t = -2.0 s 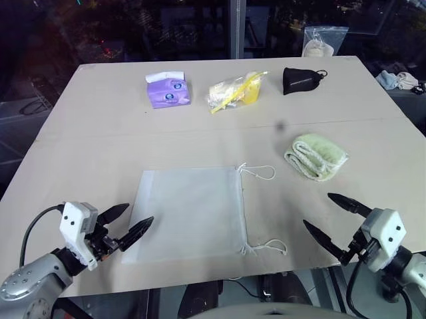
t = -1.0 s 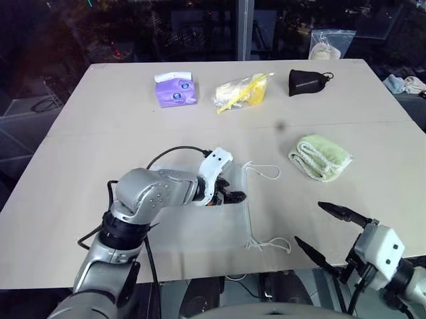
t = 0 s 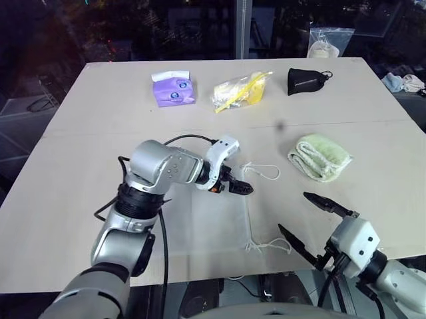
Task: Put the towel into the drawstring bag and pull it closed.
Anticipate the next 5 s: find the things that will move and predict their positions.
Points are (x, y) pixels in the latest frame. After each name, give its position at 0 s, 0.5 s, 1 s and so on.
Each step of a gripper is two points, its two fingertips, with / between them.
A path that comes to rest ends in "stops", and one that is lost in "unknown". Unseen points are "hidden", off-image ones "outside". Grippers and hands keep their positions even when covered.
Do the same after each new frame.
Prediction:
white drawstring bag: (191, 212) (188, 196) (185, 176) (181, 156) (176, 157) (173, 158) (173, 158) (176, 158) (179, 158) stops
left gripper: (240, 183)/(254, 191) (235, 174)/(244, 182) (228, 161)/(233, 169) (222, 148)/(221, 156) (210, 158)/(220, 173) (200, 165)/(209, 177) (202, 170)/(204, 173) (201, 166)/(205, 172) (203, 167)/(206, 170) (206, 173)/(207, 175) (207, 174)/(208, 177)
right gripper: (278, 223)/(303, 193) (276, 221)/(301, 191) (274, 217)/(300, 187) (272, 212)/(298, 183) (268, 214)/(294, 185) (268, 216)/(293, 187) (270, 216)/(295, 190) (269, 216)/(294, 190) stops

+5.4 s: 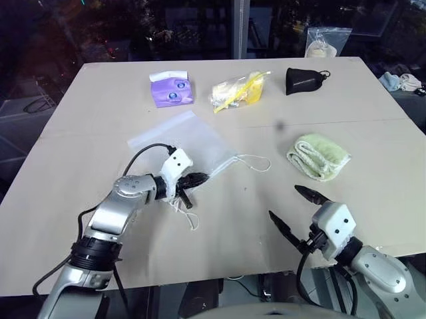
white drawstring bag: (182, 154) (189, 157) (196, 156) (198, 156) (202, 155) (201, 149) (192, 143) (194, 151) (194, 148) (200, 144) (206, 145)
light green towel: (318, 157) (318, 157) (317, 157) (306, 163) (266, 167) (229, 176) (213, 149) (209, 147) (212, 150) (214, 152) (216, 150)
left gripper: (208, 175)/(210, 177) (214, 161)/(216, 163) (222, 158)/(224, 159) (225, 156)/(227, 158) (231, 155)/(232, 157) (234, 153)/(235, 155) (231, 171)/(233, 173) (228, 162)/(229, 163) (224, 142)/(226, 144) (218, 130)/(221, 135) (185, 167)/(195, 180)
right gripper: (269, 211)/(294, 185) (290, 176)/(321, 161) (310, 158)/(329, 150) (308, 165)/(319, 156) (269, 170)/(280, 162) (232, 181)/(237, 172) (220, 164)/(224, 157) (223, 171)/(232, 160) (241, 157)/(246, 151) (258, 145)/(261, 142) (261, 147)/(264, 145)

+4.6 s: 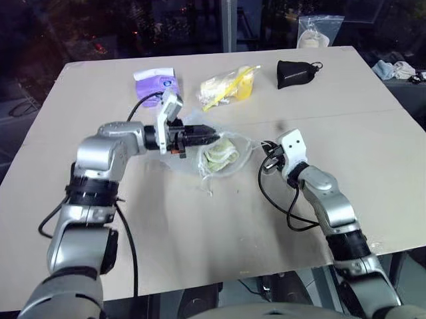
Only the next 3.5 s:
white drawstring bag: (202, 144) (206, 145) (210, 141) (211, 124) (204, 103) (230, 144) stops
light green towel: (214, 152) (217, 150) (220, 145) (220, 131) (215, 116) (233, 139) stops
left gripper: (216, 130)/(220, 137) (190, 171)/(201, 184) (197, 169)/(206, 180) (156, 121)/(158, 124) (102, 68)/(105, 70) (190, 162)/(196, 169) (160, 176)/(179, 196) (162, 169)/(184, 186)
right gripper: (261, 144)/(264, 141) (262, 148)/(265, 146) (271, 142)/(274, 139) (310, 107)/(313, 103) (373, 70)/(376, 64) (290, 183)/(296, 171) (319, 222)/(340, 198) (329, 226)/(351, 201)

